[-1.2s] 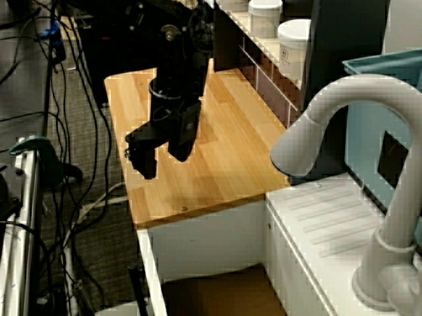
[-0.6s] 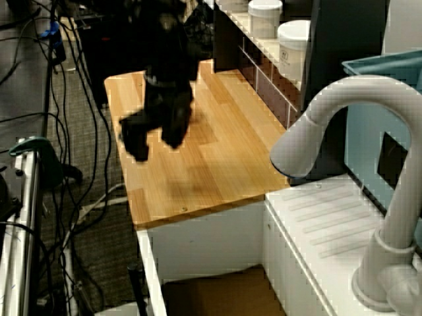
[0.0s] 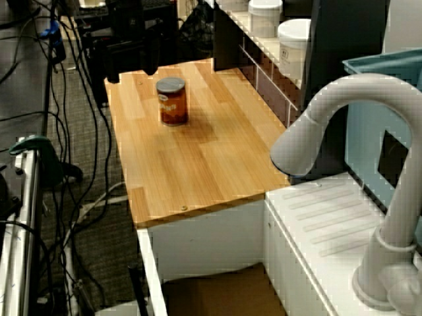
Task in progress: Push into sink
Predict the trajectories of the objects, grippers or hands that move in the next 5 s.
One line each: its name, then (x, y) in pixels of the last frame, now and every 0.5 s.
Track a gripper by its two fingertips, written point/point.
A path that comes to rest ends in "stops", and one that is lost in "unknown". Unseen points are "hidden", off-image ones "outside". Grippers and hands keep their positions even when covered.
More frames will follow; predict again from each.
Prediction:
orange can of beans: (172, 101) (172, 101) (172, 101) (179, 108) (191, 119) (202, 131) (207, 169) (243, 257) (254, 290) (254, 300) (255, 305)
black robot gripper: (113, 81)/(150, 73) (137, 78)/(167, 70) (146, 75)/(174, 68) (155, 88)/(184, 82) (165, 111)/(197, 106) (175, 134)/(210, 130) (184, 172)/(225, 172) (190, 207)/(231, 210) (190, 218)/(231, 221) (189, 222)/(230, 226) (189, 224)/(230, 229)

